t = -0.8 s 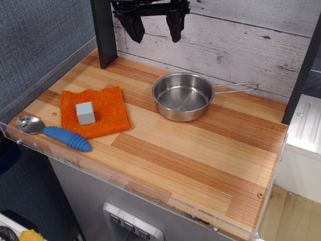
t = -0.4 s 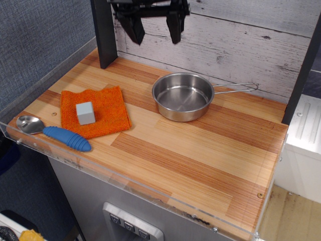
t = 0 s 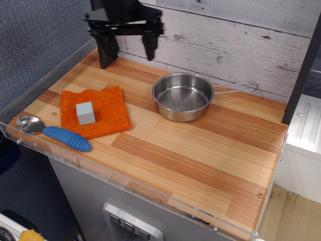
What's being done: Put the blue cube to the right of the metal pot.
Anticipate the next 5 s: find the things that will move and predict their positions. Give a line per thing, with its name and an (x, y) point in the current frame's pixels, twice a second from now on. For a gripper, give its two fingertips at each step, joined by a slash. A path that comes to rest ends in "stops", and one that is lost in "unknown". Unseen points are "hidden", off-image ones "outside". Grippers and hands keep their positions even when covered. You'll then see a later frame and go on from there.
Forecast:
light blue cube: (86, 113) (86, 113) (86, 113) (87, 113) (88, 113) (93, 113) (91, 113) (99, 96) (138, 72) (189, 72) (228, 105)
black robot gripper: (113, 59)/(150, 60) (77, 77)/(115, 77) (63, 96)/(101, 93) (58, 110)/(95, 104) (61, 117)/(97, 111) (72, 121)/(106, 116) (80, 122)/(102, 120) (88, 104)/(111, 102) (126, 80)/(151, 79) (177, 80)/(201, 82) (215, 110)/(240, 116)

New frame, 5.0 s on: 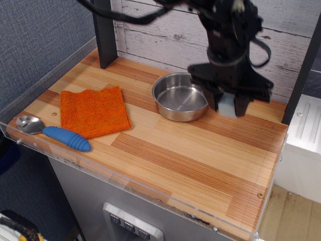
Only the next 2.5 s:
light blue cube: (228, 105) (232, 121) (238, 125) (240, 127) stops
black robot gripper: (215, 110)/(240, 116) (220, 125)/(244, 133) (224, 128)/(251, 137) (220, 130)/(255, 143) (216, 112)/(255, 123) (199, 85)/(243, 94)

